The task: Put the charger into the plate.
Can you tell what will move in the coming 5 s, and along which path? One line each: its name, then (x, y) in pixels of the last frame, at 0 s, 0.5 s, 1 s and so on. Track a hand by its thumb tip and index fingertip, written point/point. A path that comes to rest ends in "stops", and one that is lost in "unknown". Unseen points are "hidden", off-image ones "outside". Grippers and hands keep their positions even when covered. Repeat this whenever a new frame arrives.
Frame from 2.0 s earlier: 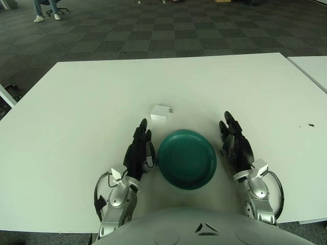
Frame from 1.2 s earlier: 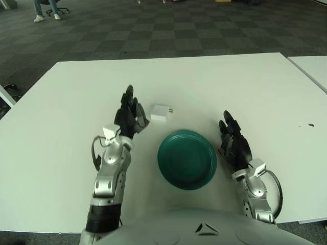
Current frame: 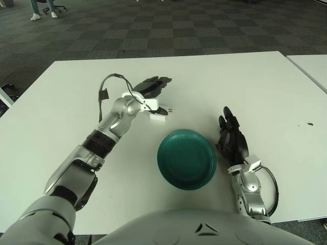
left robot hand: (168, 114)/(171, 80) (165, 122)/(174, 91) (167, 128)/(176, 100) (167, 128)/(173, 104) (166, 126)/(169, 105) (165, 125)/(167, 104) (164, 123)/(165, 103) (163, 121)/(163, 102) (163, 119)/(161, 100) stops

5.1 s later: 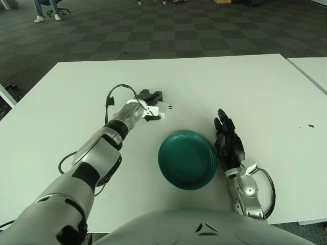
white charger: (160, 110) (161, 111) (165, 113) (167, 108) (169, 104) (175, 109) (184, 122) (193, 138) (194, 150) (190, 155) (188, 155)
left robot hand: (160, 118)/(161, 101) (160, 119)/(165, 103) (163, 122)/(169, 107) (165, 117)/(172, 101) (167, 113)/(175, 94) (172, 119)/(181, 99) (178, 132)/(191, 110) (184, 148)/(200, 126) (184, 159)/(202, 139) (181, 163)/(199, 144) (179, 163)/(197, 145)
right robot hand: (221, 134)/(220, 109) (221, 134)/(220, 109) (221, 134)/(220, 109) (222, 133)/(221, 109) (222, 133)/(221, 108) (222, 133)/(222, 108) (222, 133)/(222, 108) (220, 133)/(217, 110) (218, 133)/(213, 112) (217, 134)/(213, 112) (217, 133)/(215, 110)

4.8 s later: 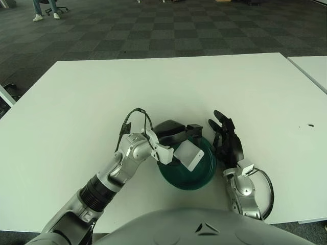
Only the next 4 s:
white charger: (189, 155) (187, 156) (186, 161) stops
left robot hand: (180, 163)/(198, 145) (177, 163)/(196, 145) (175, 166)/(194, 142) (174, 168)/(198, 141) (175, 161)/(194, 129) (168, 132)/(162, 104) (154, 129)/(145, 105) (153, 135)/(145, 111) (153, 139)/(145, 114)

